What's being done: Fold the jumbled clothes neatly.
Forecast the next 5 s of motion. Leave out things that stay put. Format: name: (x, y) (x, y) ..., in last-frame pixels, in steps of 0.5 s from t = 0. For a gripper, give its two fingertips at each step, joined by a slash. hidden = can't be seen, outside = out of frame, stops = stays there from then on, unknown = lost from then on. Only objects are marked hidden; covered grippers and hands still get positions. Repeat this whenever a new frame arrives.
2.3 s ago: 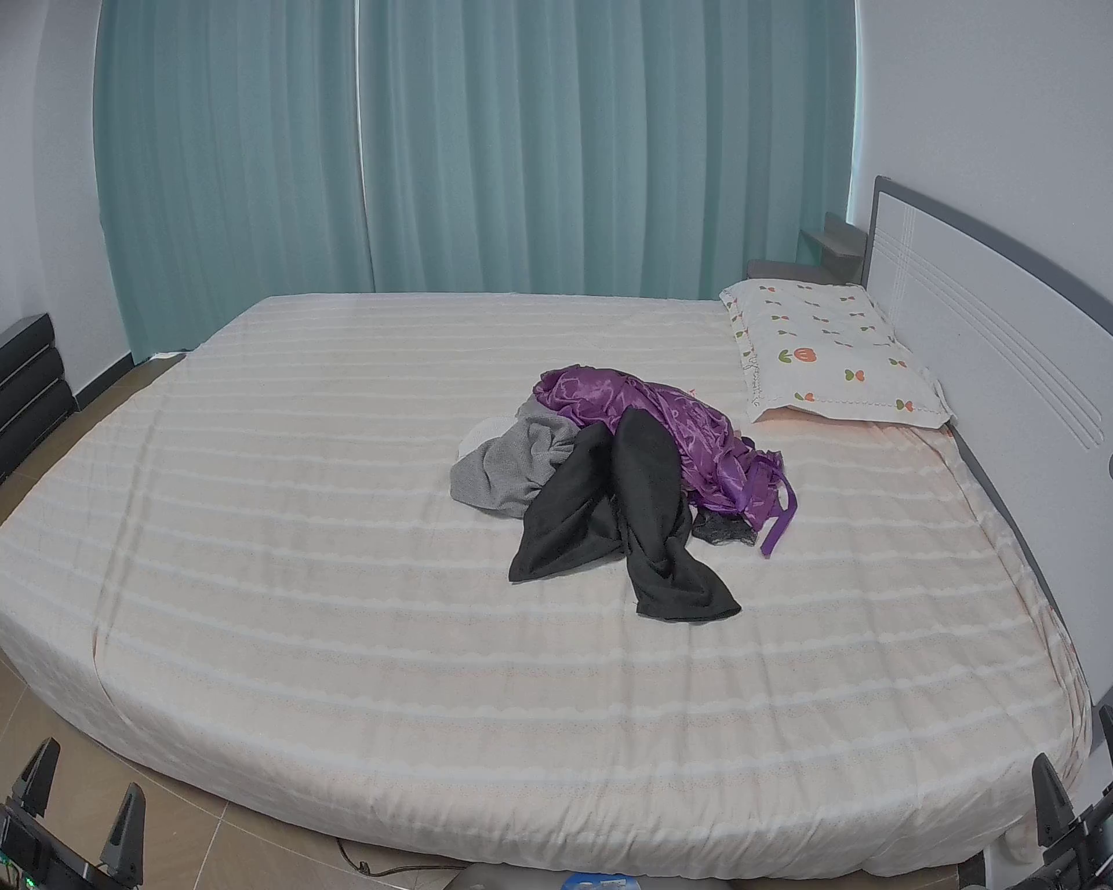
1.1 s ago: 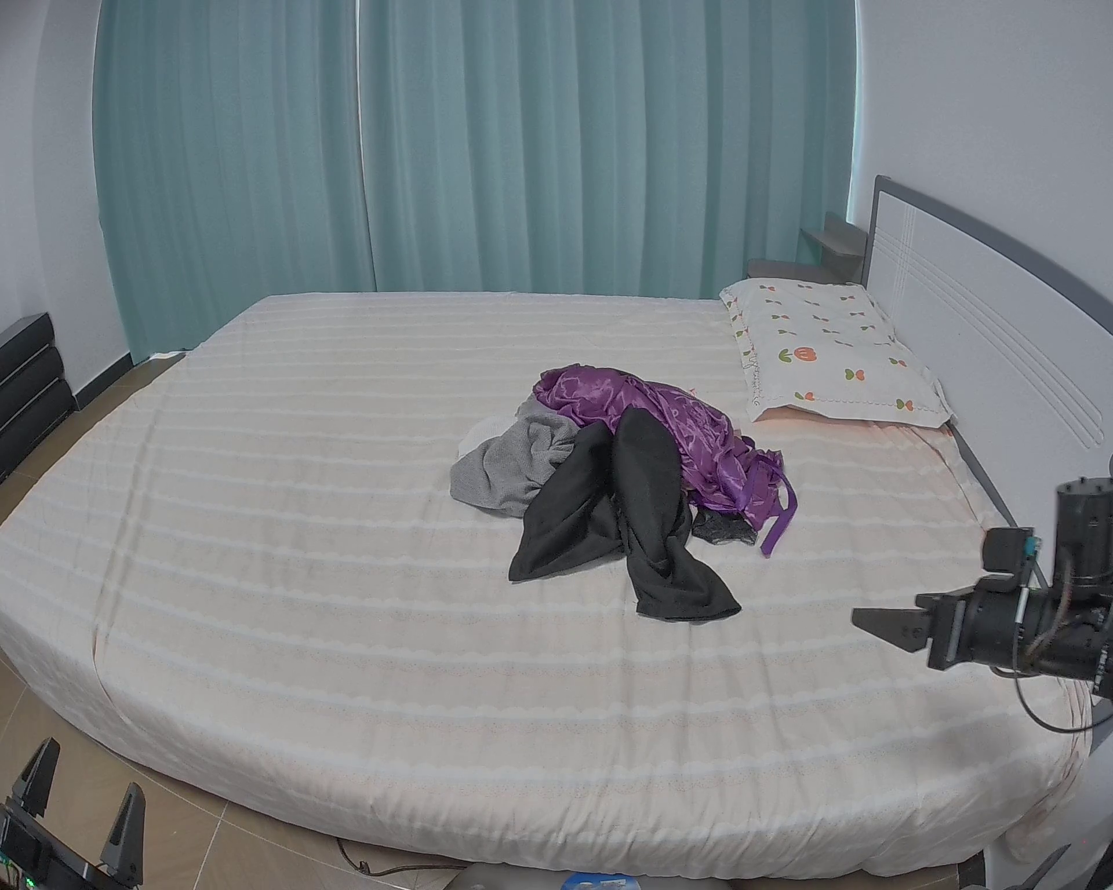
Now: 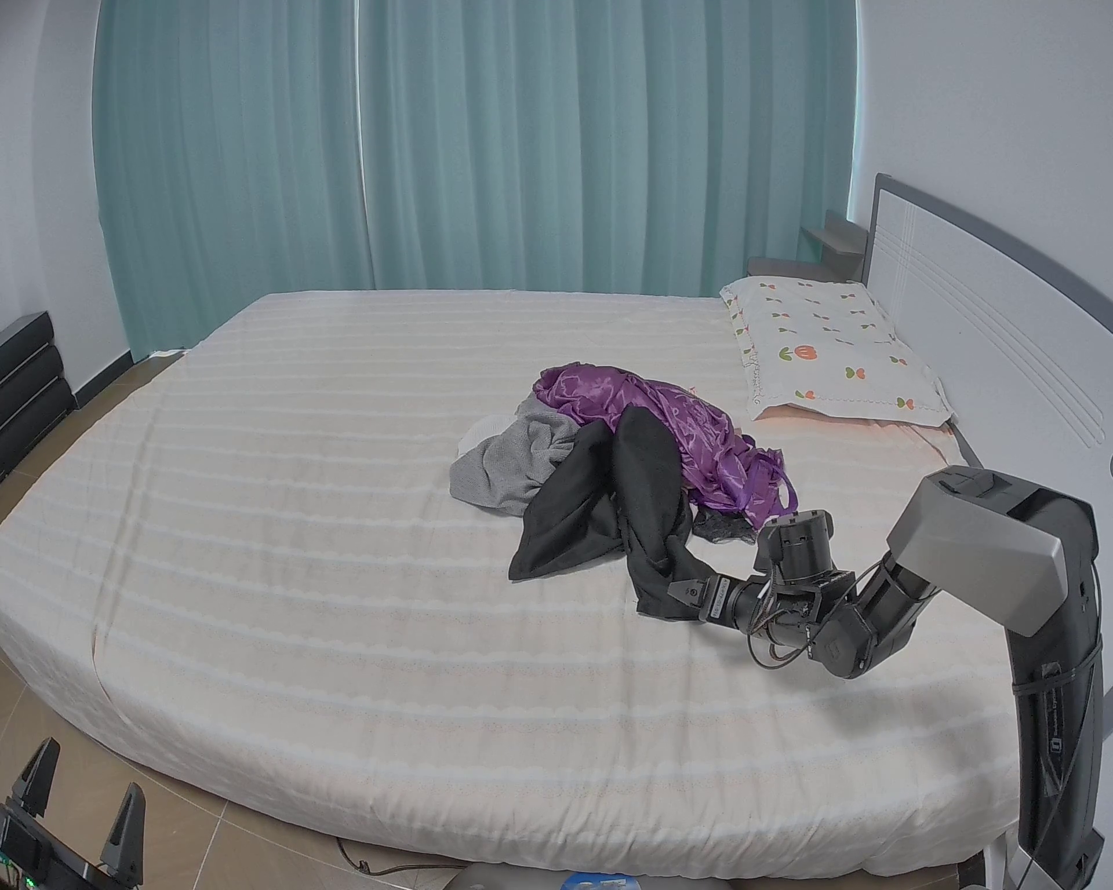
black shirt: (623, 516) (623, 516) (621, 515) (622, 514) (624, 516) (632, 534) (650, 561) (673, 589) stops
robot's left gripper: (55, 741)/(134, 785) (55, 741)/(134, 785) (55, 741)/(134, 785) (55, 741)/(134, 785) (55, 741)/(134, 785) (55, 741)/(134, 785) (56, 741)/(134, 785) (56, 741)/(136, 787) (2, 679)/(64, 729) (131, 679)/(205, 729) (290, 668)/(372, 701)
robot's right gripper: (676, 589)/(738, 608) (668, 588)/(731, 605) (679, 587)/(700, 592) (688, 591)/(692, 592) (684, 580)/(687, 582) (705, 552)/(708, 554) (747, 521)/(750, 523) (790, 542)/(793, 543) (800, 541)/(802, 542) (791, 548)/(793, 549) (778, 528)/(780, 529)

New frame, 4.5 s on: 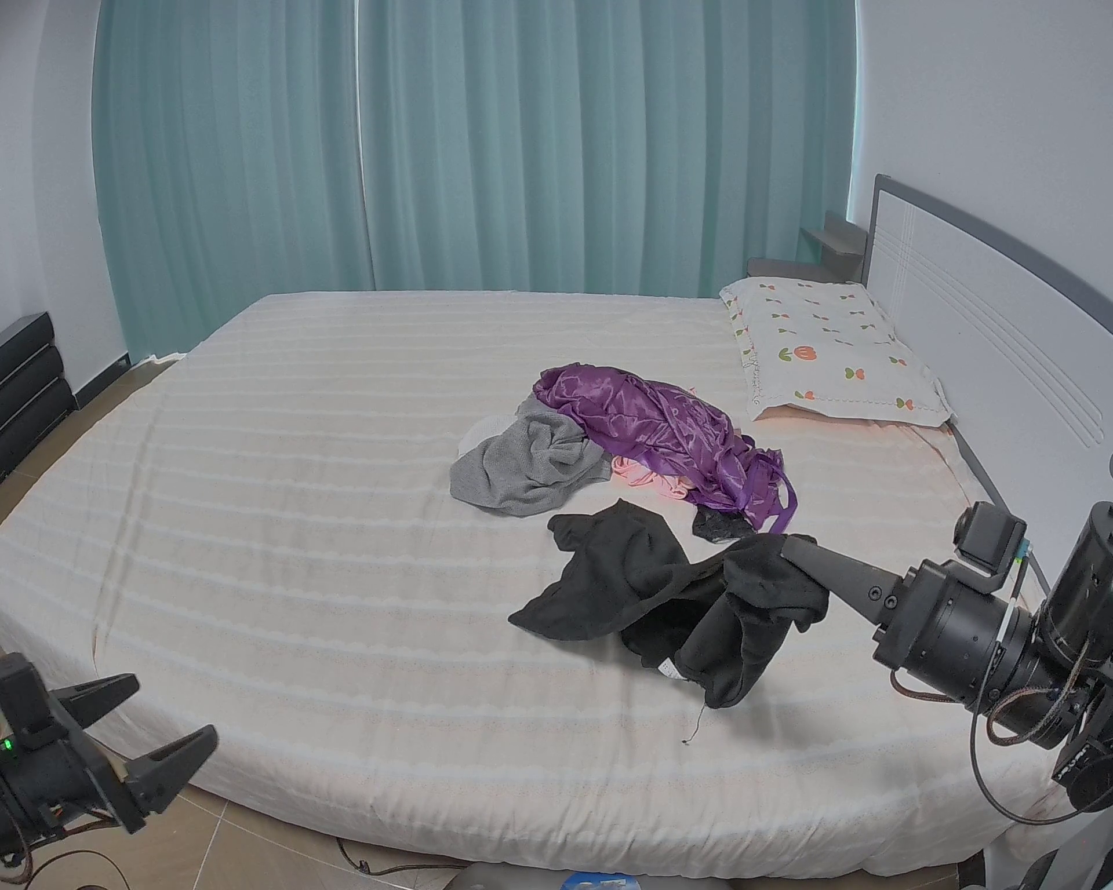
black shirt: (676, 596) (674, 591) (672, 586) (672, 582) (677, 569) (686, 542) (688, 526) (659, 557) (630, 587) (605, 609) (598, 593)
robot's left gripper: (131, 679)/(205, 729) (290, 668)/(372, 701) (418, 658)/(500, 680) (492, 630)/(569, 656) (536, 610)/(576, 622) (506, 592)/(511, 593) (418, 463)/(423, 461) (378, 472)/(383, 470) (405, 588)/(409, 586) (399, 612)/(404, 609) (395, 608)/(399, 605)
robot's right gripper: (791, 548)/(793, 549) (778, 528)/(780, 529) (771, 510)/(774, 511) (770, 499)/(773, 501) (779, 494)/(782, 495) (801, 484)/(803, 486) (825, 306)/(828, 309) (799, 380)/(801, 382) (772, 531)/(775, 533) (778, 556)/(781, 558) (778, 560)/(781, 561)

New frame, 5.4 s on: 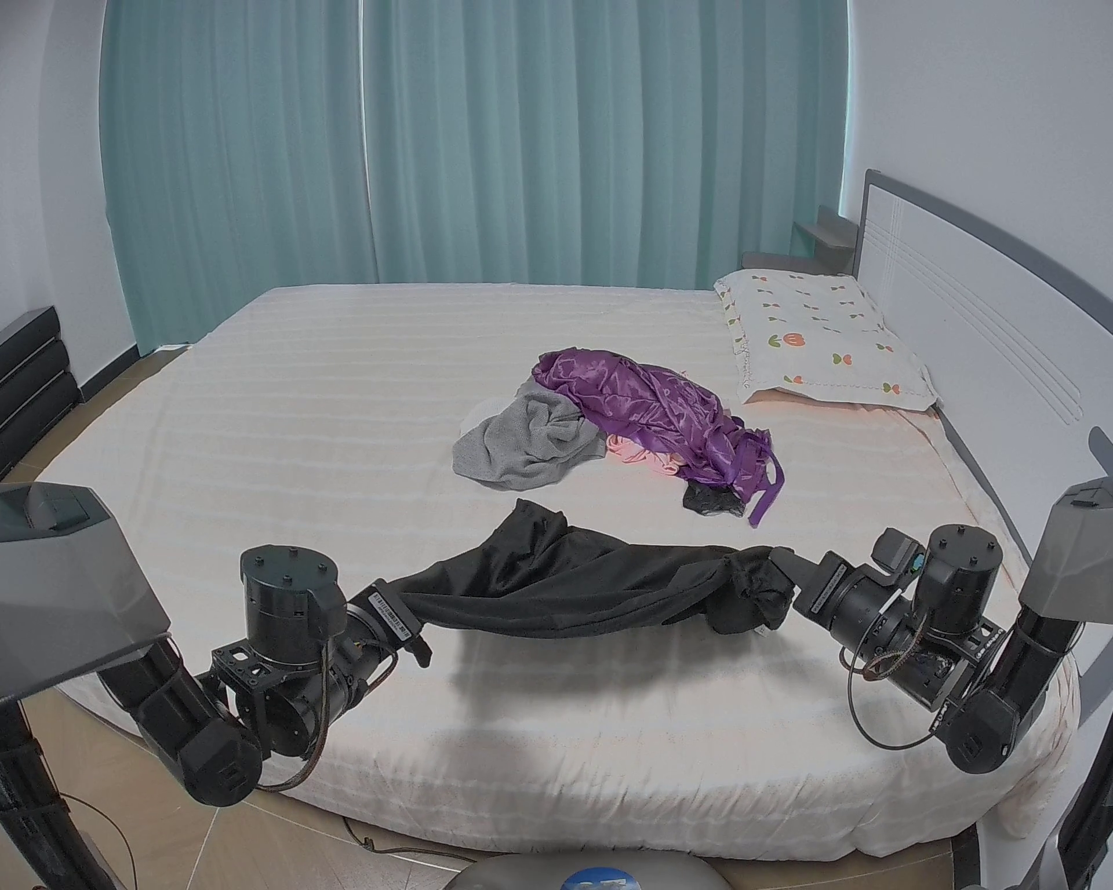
black shirt: (591, 581) (623, 579) (647, 598) (657, 603) (663, 607) (663, 608) (664, 610) (664, 610) (659, 607) (649, 602) (647, 537)
robot's left gripper: (389, 596)/(393, 593) (382, 578)/(386, 576) (374, 570)/(378, 567) (374, 569)/(378, 566) (374, 569)/(378, 566) (372, 569)/(376, 565) (371, 568)/(375, 565) (367, 569)/(371, 566) (360, 565)/(364, 562) (345, 573)/(349, 570) (318, 488)/(322, 485)
robot's right gripper: (778, 555)/(781, 556) (789, 538)/(791, 540) (794, 527)/(797, 529) (797, 528)/(799, 531) (797, 525)/(799, 528) (796, 527)/(798, 529) (795, 527)/(798, 530) (796, 527)/(798, 530) (796, 527)/(798, 530) (822, 534)/(824, 537) (894, 399)/(896, 403)

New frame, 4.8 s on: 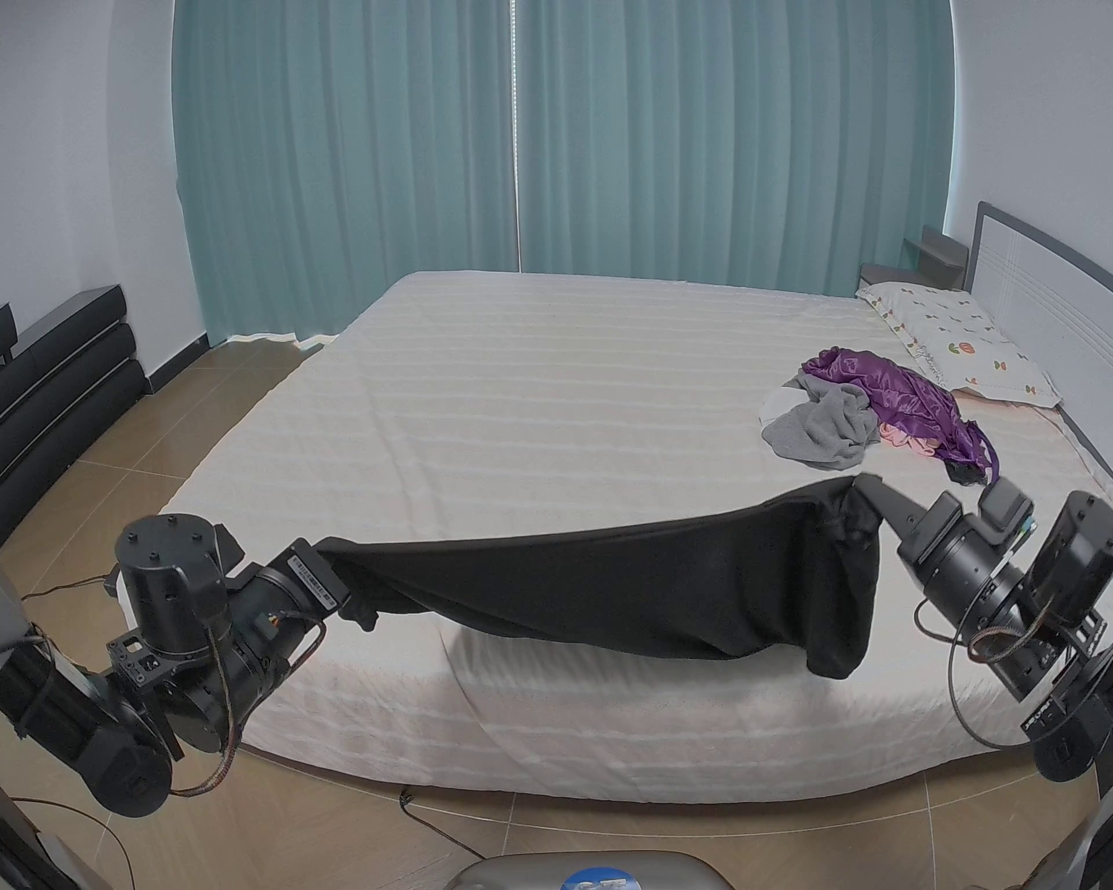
black shirt: (643, 579) (648, 511) (642, 529) (628, 595) (631, 633) (623, 643) (628, 650) (628, 652) (628, 652) (628, 652) (628, 636)
robot's left gripper: (324, 548)/(328, 545) (327, 435)/(332, 431) (364, 402)/(368, 398) (411, 452)/(415, 450) (445, 503)/(452, 499) (413, 522)/(471, 481) (407, 564)/(468, 527) (396, 589)/(450, 542) (377, 637)/(428, 581) (362, 682)/(409, 620) (362, 684)/(409, 622)
robot's right gripper: (863, 483)/(864, 486) (908, 328)/(909, 332) (863, 322)/(866, 325) (807, 396)/(810, 398) (771, 458)/(790, 468) (770, 459)/(818, 495) (779, 506)/(824, 544) (792, 539)/(831, 583) (806, 556)/(839, 608) (815, 577)/(848, 629) (814, 578)/(848, 629)

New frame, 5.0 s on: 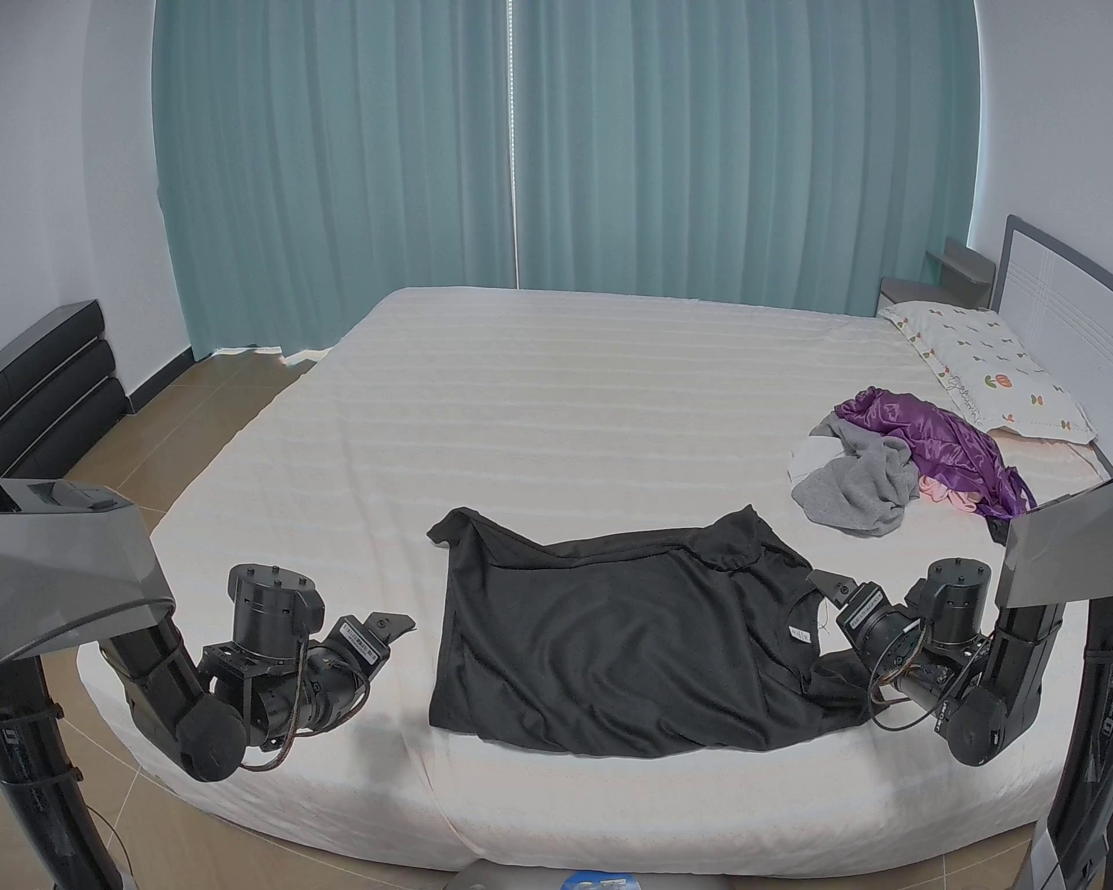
black shirt: (628, 636) (628, 628) (600, 631) (588, 625) (589, 607) (577, 604) (556, 608) (550, 614) stops
robot's left gripper: (362, 684)/(409, 622) (360, 685)/(405, 622) (360, 687)/(406, 624) (362, 693)/(409, 631) (365, 694)/(412, 631) (366, 693)/(413, 630) (364, 691)/(412, 629) (359, 698)/(413, 644) (348, 686)/(405, 642) (358, 673)/(375, 660) (333, 661)/(337, 658)
robot's right gripper: (814, 578)/(848, 629) (814, 577)/(848, 629) (814, 577)/(848, 629) (814, 578)/(848, 629) (813, 581)/(848, 632) (812, 582)/(847, 633) (811, 586)/(846, 637) (807, 593)/(843, 643) (800, 602)/(837, 650) (796, 610)/(834, 657) (794, 621)/(834, 666)

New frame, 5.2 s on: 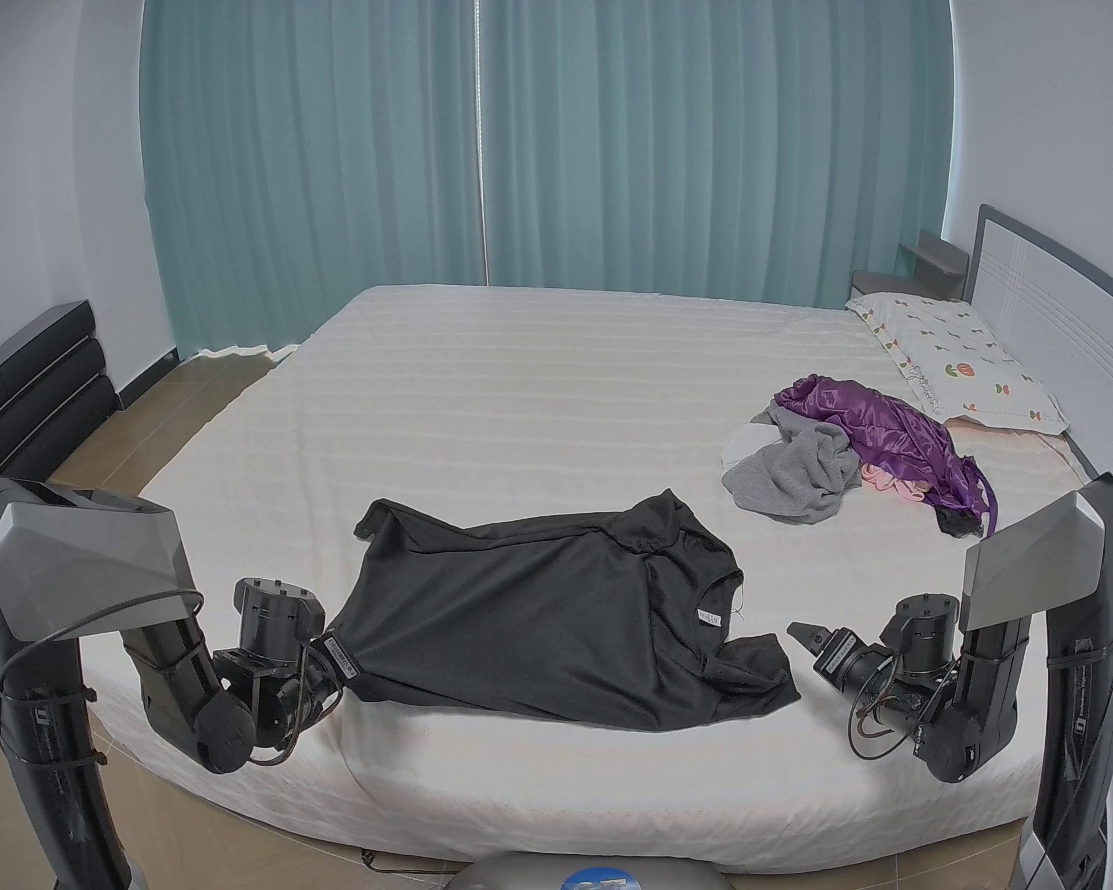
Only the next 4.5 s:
robot's left gripper: (326, 658)/(330, 656) (316, 652)/(320, 649) (317, 659)/(321, 656) (310, 654)/(314, 651) stops
robot's right gripper: (793, 629)/(836, 670) (769, 678)/(821, 707) (767, 672)/(817, 703) (757, 660)/(808, 690) (724, 644)/(782, 661) (733, 657)/(751, 658) (761, 661)/(764, 661) (701, 669)/(765, 667) (726, 676)/(731, 676) (773, 693)/(777, 693)

